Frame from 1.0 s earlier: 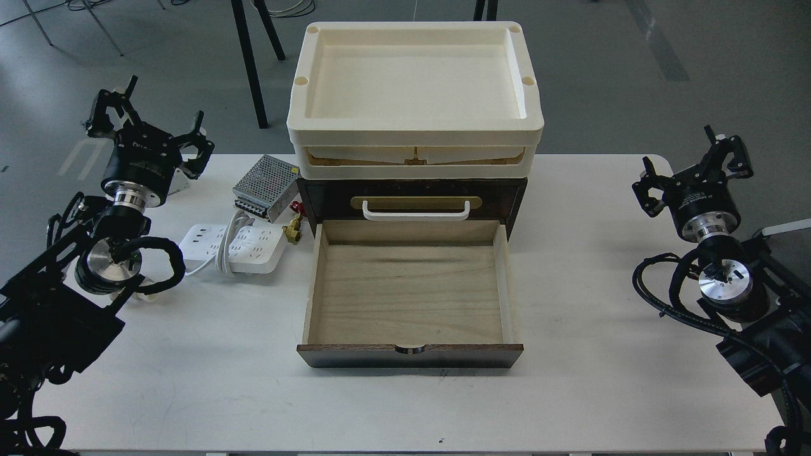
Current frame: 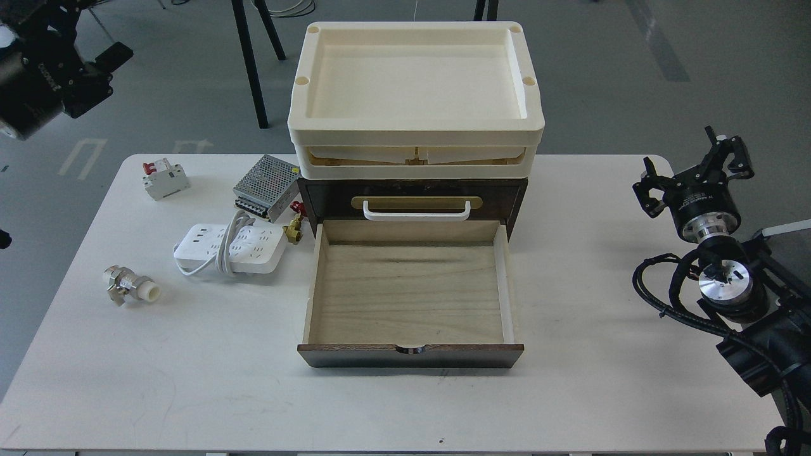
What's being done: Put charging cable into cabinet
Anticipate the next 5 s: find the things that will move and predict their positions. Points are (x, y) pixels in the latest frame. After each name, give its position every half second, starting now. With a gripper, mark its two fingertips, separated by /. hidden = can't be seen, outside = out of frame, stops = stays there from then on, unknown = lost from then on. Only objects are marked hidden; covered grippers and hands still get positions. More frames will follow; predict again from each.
white power strip with coiled cable: (231, 247) (231, 247) (231, 247) (233, 246) (230, 237) (169, 115) (312, 87) (445, 258) (428, 313) (402, 279) (390, 288)
robot's left gripper: (102, 0)/(130, 61) (213, 168)/(173, 161) (238, 232)/(207, 221) (232, 247)/(224, 244) (226, 235)/(226, 235) (154, 111)/(154, 111) (294, 65)/(294, 65) (457, 243)/(457, 243) (421, 304)/(421, 304) (400, 274)/(399, 273) (411, 278)/(378, 248)

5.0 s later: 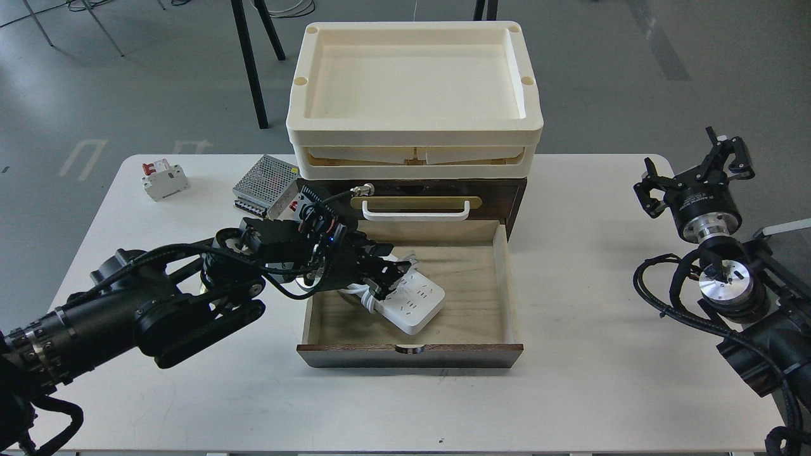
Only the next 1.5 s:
robot's left gripper: (411, 278)/(378, 248) (483, 196)/(457, 182) outside (24, 25)/(105, 53)

